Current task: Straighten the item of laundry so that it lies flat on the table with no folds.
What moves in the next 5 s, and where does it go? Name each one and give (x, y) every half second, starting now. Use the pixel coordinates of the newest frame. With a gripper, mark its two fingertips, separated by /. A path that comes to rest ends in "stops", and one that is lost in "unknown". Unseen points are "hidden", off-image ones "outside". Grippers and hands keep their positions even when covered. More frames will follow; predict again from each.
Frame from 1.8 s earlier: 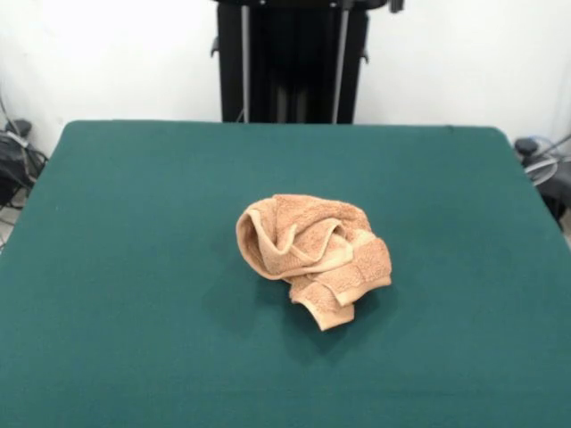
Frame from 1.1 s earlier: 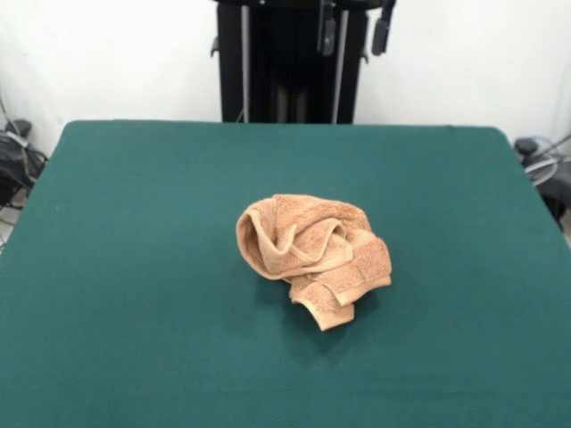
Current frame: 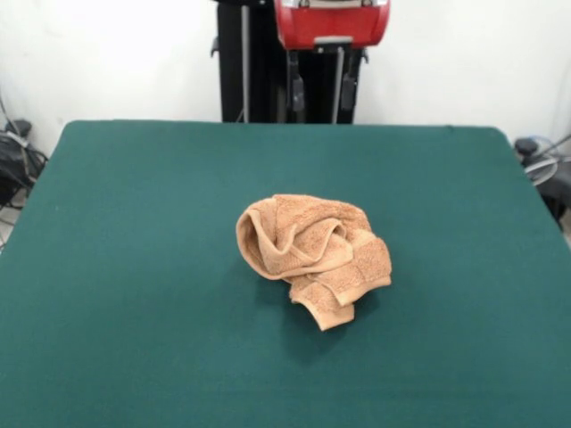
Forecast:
red robot gripper with black fingers: (297, 111)/(347, 110) (302, 138)/(355, 136) (299, 155)/(354, 154) (268, 172)/(324, 173) (240, 185)/(295, 189) (230, 192)/(284, 197) (233, 196)/(286, 200) (236, 197)/(289, 201) (246, 200)/(299, 204) (256, 199)/(306, 203) (255, 194)/(304, 197)

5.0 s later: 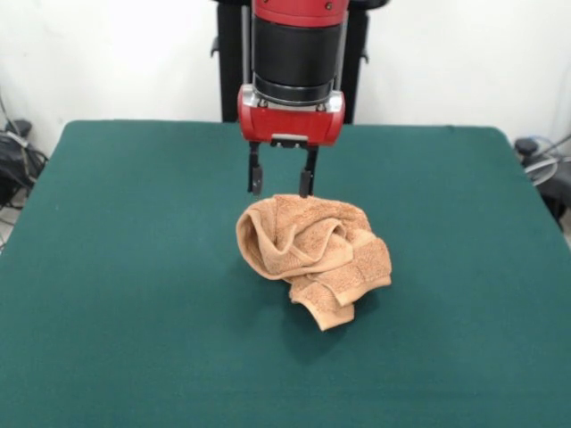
red robot gripper with black fingers: (255, 194)/(304, 197) (252, 201)/(301, 204) (256, 208)/(306, 212) (292, 216)/(341, 218) (321, 225)/(368, 225) (317, 223)/(365, 224) (288, 212)/(336, 216) (267, 208)/(315, 213) (263, 214)/(312, 219) (264, 222)/(312, 227) (265, 227)/(313, 231)

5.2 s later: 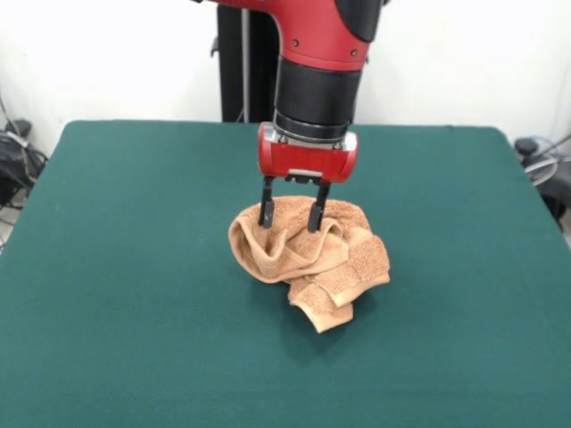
red robot gripper with black fingers: (265, 227)/(313, 232) (266, 227)/(314, 232) (263, 229)/(313, 235) (254, 232)/(306, 240) (246, 231)/(298, 239) (247, 230)/(299, 238) (252, 229)/(304, 238) (254, 229)/(305, 237) (255, 229)/(306, 237) (256, 231)/(306, 239) (258, 235)/(307, 242)

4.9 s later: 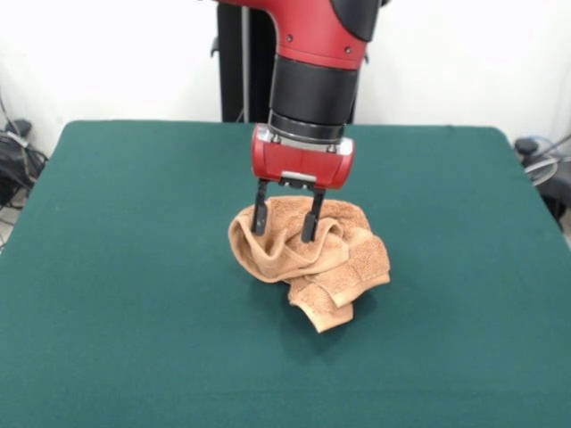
peach towel: (311, 255) (310, 256) (310, 256) (310, 256) (311, 255) (309, 254) (298, 247) (259, 236) (255, 249) (260, 254) (269, 259)
red robot gripper with black fingers: (258, 235)/(307, 242) (260, 238)/(308, 245) (260, 238)/(308, 245) (260, 238)/(308, 245) (275, 240)/(292, 242) (271, 234)/(285, 237) (252, 192)/(266, 196) (223, 126)/(238, 130) (218, 114)/(234, 119) (236, 112)/(250, 116) (281, 106)/(295, 110)

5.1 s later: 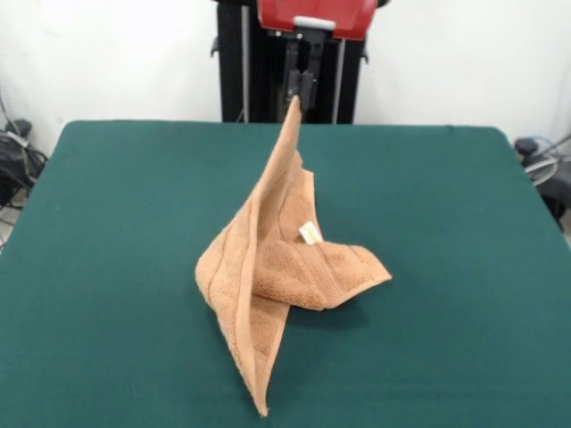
peach towel: (271, 260) (264, 258) (260, 265) (260, 267) (265, 249) (258, 237) (259, 238) (252, 236) (239, 230) (235, 229) (233, 228)
red robot gripper with black fingers: (291, 105)/(305, 109) (256, 110)/(270, 112) (214, 131)/(228, 134) (226, 133)/(240, 135) (248, 107)/(261, 109) (210, 97)/(223, 98) (212, 100)/(226, 101) (189, 97)/(203, 97) (162, 91)/(174, 91) (154, 97)/(164, 97) (148, 102)/(157, 102)

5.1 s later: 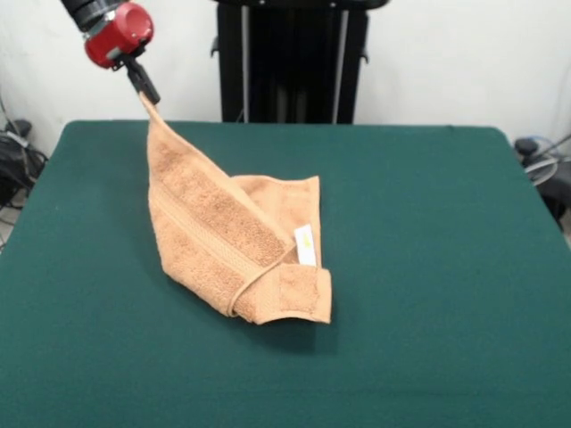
peach towel: (233, 228) (231, 227) (225, 222) (219, 221) (210, 221) (200, 218) (191, 217) (183, 217) (172, 212) (167, 198) (180, 187)
red robot gripper with black fingers: (146, 103)/(155, 103) (141, 97)/(151, 97) (119, 98)/(128, 98) (97, 111)/(107, 111) (79, 128)/(89, 128) (61, 139)/(71, 138) (46, 145)/(57, 145) (35, 153)/(47, 152) (31, 123)/(43, 121) (47, 70)/(63, 69) (104, 34)/(120, 34)

